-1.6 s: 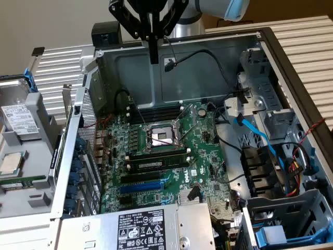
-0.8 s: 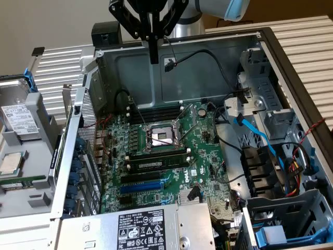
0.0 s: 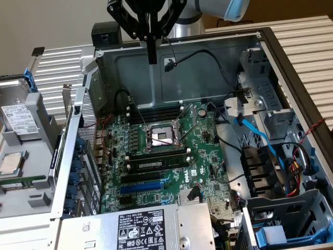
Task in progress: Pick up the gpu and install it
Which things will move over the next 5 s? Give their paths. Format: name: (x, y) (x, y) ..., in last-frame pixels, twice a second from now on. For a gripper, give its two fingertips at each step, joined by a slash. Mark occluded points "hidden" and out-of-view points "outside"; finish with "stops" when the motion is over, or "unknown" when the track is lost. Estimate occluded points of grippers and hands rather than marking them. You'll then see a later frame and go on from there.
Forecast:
black two-finger gripper: (151, 64)/(155, 63) (150, 64)/(154, 63) (148, 64)/(152, 64) (147, 64)/(151, 64) (145, 64)/(149, 64) (137, 64)/(141, 64) (126, 64)/(130, 64) (113, 64)/(117, 64) (101, 66)/(105, 65) (88, 68)/(92, 67) (75, 70)/(78, 69)

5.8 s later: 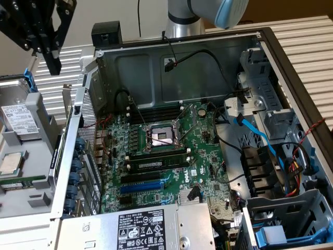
black two-finger gripper: (54, 74)/(57, 74) (51, 75)/(54, 74) (48, 75)/(52, 74) (45, 76)/(49, 75) (43, 76)/(46, 76) (40, 77)/(44, 77) (39, 79)/(43, 79) (39, 80)/(43, 79) (39, 80)/(43, 79) (39, 81)/(43, 81) (39, 83)/(43, 82)

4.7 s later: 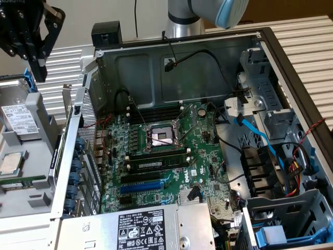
black two-finger gripper: (39, 82)/(43, 81) (39, 83)/(43, 83) (39, 87)/(42, 86) (38, 91)/(42, 90) (38, 95)/(42, 94) (37, 97)/(43, 97) (36, 98)/(44, 98) (34, 101)/(47, 101) (33, 104)/(50, 104) (35, 108)/(51, 108) (35, 113)/(53, 113)

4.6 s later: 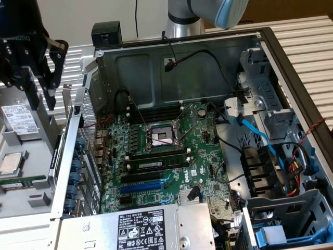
black two-finger gripper: (35, 109)/(52, 109) (35, 114)/(54, 114) (34, 119)/(55, 119) (35, 124)/(56, 124) (35, 129)/(56, 128) (35, 132)/(57, 131) (35, 135)/(57, 133) (35, 138)/(58, 136) (36, 140)/(58, 138) (37, 142)/(59, 140) (39, 146)/(60, 145)

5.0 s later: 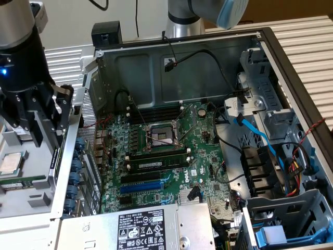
black two-finger gripper: (39, 146)/(60, 145) (40, 150)/(60, 149) (40, 152)/(61, 151) (40, 153)/(60, 152) (39, 153)/(60, 153) (39, 154)/(59, 153) (39, 155)/(59, 154) (40, 156)/(60, 155) (40, 157)/(60, 156) (41, 159)/(61, 157) (42, 160)/(62, 158)

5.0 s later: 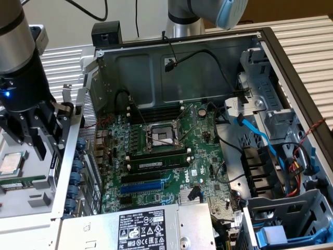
black two-finger gripper: (42, 160)/(62, 158) (43, 161)/(62, 159) (44, 162)/(62, 160) (44, 163)/(62, 161) (44, 163)/(62, 161) (45, 164)/(62, 161) (45, 164)/(63, 162) (46, 165)/(63, 163) (46, 166)/(63, 164) stops

